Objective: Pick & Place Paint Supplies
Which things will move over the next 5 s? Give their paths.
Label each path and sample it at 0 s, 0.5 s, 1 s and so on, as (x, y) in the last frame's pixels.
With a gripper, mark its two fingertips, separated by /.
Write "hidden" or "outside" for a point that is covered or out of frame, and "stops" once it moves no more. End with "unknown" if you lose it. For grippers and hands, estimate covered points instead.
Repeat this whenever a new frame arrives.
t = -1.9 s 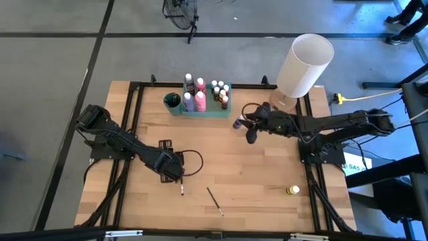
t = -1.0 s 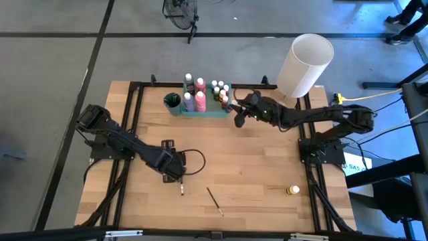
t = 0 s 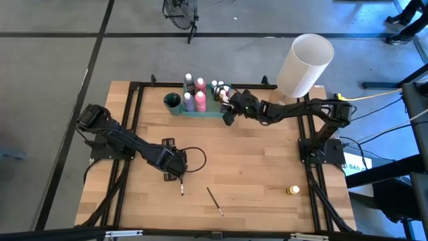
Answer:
robot's left gripper: (175, 154)/(176, 163) (176, 154)/(176, 163) (177, 155)/(177, 163) (177, 155)/(177, 163) (177, 155)/(177, 163) (176, 156)/(176, 164) (176, 157)/(176, 165) (175, 170)/(173, 178) (182, 182)/(174, 188) (185, 191)/(177, 196) (184, 195)/(176, 199)
robot's right gripper: (223, 105)/(226, 101) (222, 107)/(225, 104) (222, 108)/(225, 104) (222, 108)/(225, 104) (221, 110)/(226, 105) (221, 111)/(227, 104) (224, 110)/(230, 103) (224, 128)/(228, 119) (225, 169)/(226, 158) (226, 180)/(226, 168) (225, 180)/(226, 168)

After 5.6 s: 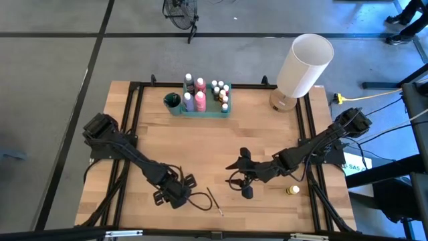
black paintbrush: (182, 181) (182, 181) (182, 181) (182, 181) (182, 181) hidden hidden (179, 179) (180, 177) (183, 164) (187, 146)
robot's left gripper: (186, 194)/(178, 198) (186, 195)/(178, 197) (188, 192)/(179, 194) (187, 193)/(179, 196) (186, 193)/(179, 195) (183, 194)/(180, 195) (182, 194)/(181, 194) (183, 193)/(183, 193) (184, 190)/(184, 190) (194, 183)/(194, 183) (202, 164)/(202, 164)

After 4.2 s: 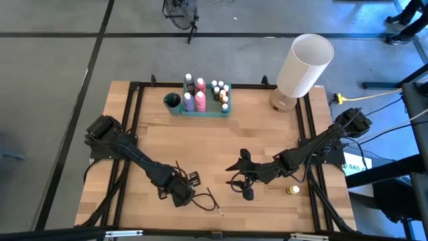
black paintbrush: (181, 175) (184, 157) (188, 139) (183, 121) (172, 104) (167, 97) (167, 96) (169, 97) (172, 97) stops
robot's left gripper: (186, 188)/(186, 188) (200, 178)/(200, 178) (200, 147)/(200, 147) (182, 109)/(182, 109) (168, 93)/(168, 93) (164, 86)/(164, 86) (164, 87)/(164, 87) (168, 89)/(168, 89) (171, 91)/(171, 91) stops

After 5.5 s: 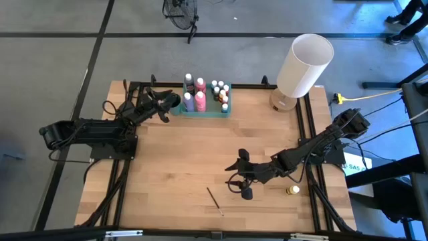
robot's left gripper: (173, 90)/(176, 96) (181, 106)/(181, 113) (184, 123)/(182, 130) (184, 125)/(182, 133) (186, 127)/(184, 135) stops
robot's right gripper: (225, 183)/(225, 171) (227, 190)/(225, 177) (238, 202)/(235, 192) (260, 199)/(266, 192) (289, 187)/(299, 182) (289, 189)/(302, 182) (294, 192)/(306, 184) (295, 185)/(307, 176) (299, 186)/(310, 177) (293, 194)/(303, 186) (294, 194)/(302, 188)

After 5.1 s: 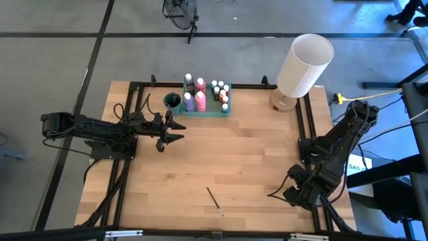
small yellow paint bottle: hidden hidden hidden hidden hidden hidden hidden hidden (250, 171) (243, 153) (231, 133)
robot's right gripper: (294, 194)/(302, 188) (291, 193)/(299, 186) (291, 192)/(299, 185) (292, 191)/(298, 186) (292, 190)/(298, 186) (293, 189)/(297, 186) (291, 191)/(295, 188) (276, 188)/(280, 184) (257, 176)/(260, 171) (248, 154)/(250, 149) (235, 135)/(237, 129)

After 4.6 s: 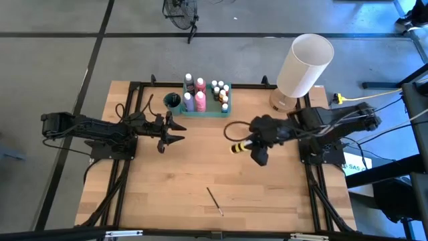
small yellow paint bottle: (241, 147) (229, 129) (223, 116) hidden hidden hidden (212, 153) (206, 155) stops
robot's left gripper: (187, 130)/(185, 137) (187, 130)/(185, 137) (187, 130)/(185, 137) (187, 130)/(185, 137) (187, 129)/(185, 137) (186, 132)/(184, 139) (186, 146)/(183, 153) (196, 152)/(194, 161) (207, 155)/(206, 164) stops
robot's right gripper: (245, 148)/(247, 143) (231, 130)/(233, 125) (225, 112)/(228, 108) (219, 103)/(222, 99) (217, 103)/(220, 100) (220, 120)/(222, 116) (215, 150)/(216, 145) (208, 156)/(209, 150) stops

